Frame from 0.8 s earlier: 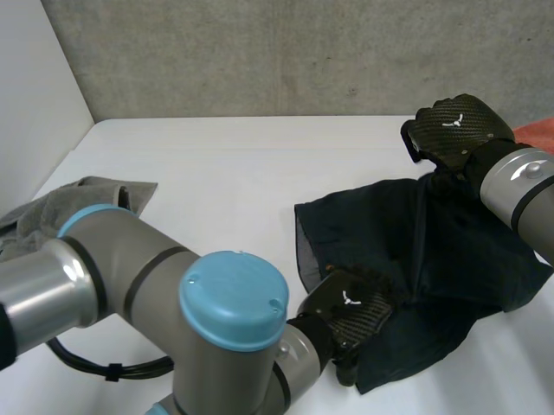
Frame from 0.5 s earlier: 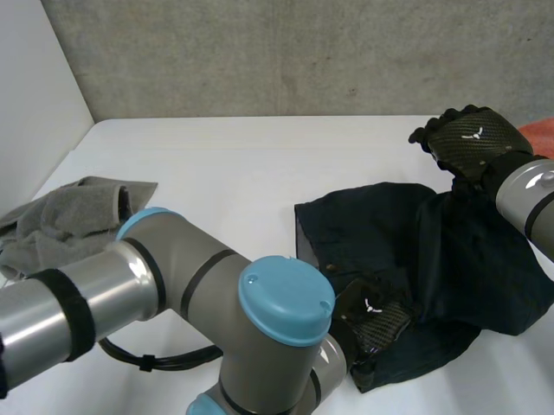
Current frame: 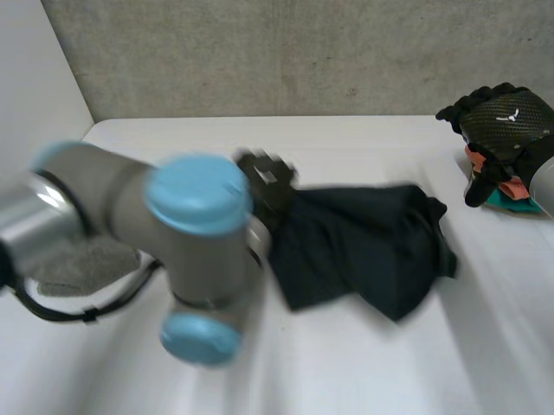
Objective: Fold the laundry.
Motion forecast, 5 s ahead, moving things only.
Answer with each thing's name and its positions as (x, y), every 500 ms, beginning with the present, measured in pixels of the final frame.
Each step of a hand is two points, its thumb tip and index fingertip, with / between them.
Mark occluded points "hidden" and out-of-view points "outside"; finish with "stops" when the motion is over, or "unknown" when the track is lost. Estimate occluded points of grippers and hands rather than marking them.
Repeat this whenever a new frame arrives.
dark navy shorts: (357, 243) (210, 104) (247, 191) (278, 257) (284, 235) (288, 221) (288, 219) (288, 218) (288, 209) (287, 188) (286, 167)
left robot hand: (280, 220)/(292, 190) (362, 154)/(380, 87) (242, 196)/(271, 127) (144, 220)/(178, 154) (137, 171)/(153, 135) (137, 165)/(144, 141) (147, 226)/(159, 183) (157, 286)/(174, 225) (153, 294)/(173, 229) (129, 224)/(149, 174) (105, 153)/(124, 120)
right robot hand: (472, 201)/(438, 116) (478, 199)/(452, 111) (401, 264)/(376, 184) (341, 303)/(318, 234) (346, 241)/(330, 195) (357, 212)/(344, 173) (378, 234)/(359, 179) (399, 256)/(375, 184) (421, 248)/(395, 176) (444, 197)/(422, 145) (467, 146)/(449, 115)

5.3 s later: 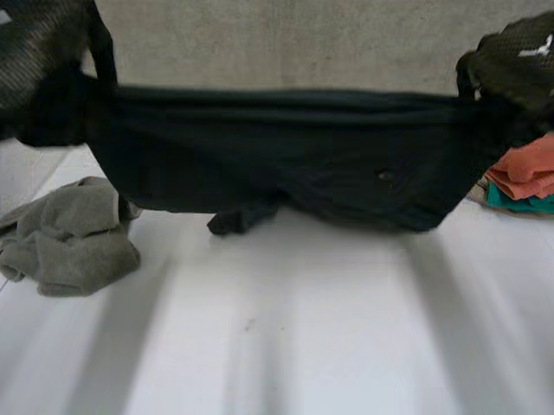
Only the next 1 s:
dark navy shorts: (286, 154) (301, 103) (294, 123)
left robot hand: (90, 111)/(110, 87) outside (198, 235)/(213, 203)
right robot hand: (481, 116)/(466, 97) outside (378, 212)/(359, 183)

